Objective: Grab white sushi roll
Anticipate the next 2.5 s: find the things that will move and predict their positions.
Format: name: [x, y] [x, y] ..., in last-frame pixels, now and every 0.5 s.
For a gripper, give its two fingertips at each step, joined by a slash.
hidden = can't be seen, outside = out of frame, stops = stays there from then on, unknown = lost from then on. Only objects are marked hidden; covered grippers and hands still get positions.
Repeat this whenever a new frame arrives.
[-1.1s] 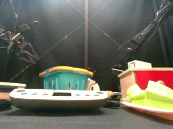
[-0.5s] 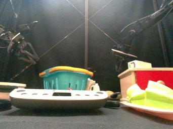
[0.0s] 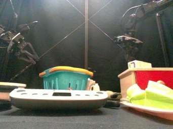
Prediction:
right gripper: [128, 62]/[131, 63] [135, 48]/[137, 48] [135, 54]/[138, 53] [135, 59]/[139, 58] [137, 63]/[143, 64] [139, 66]/[145, 67]

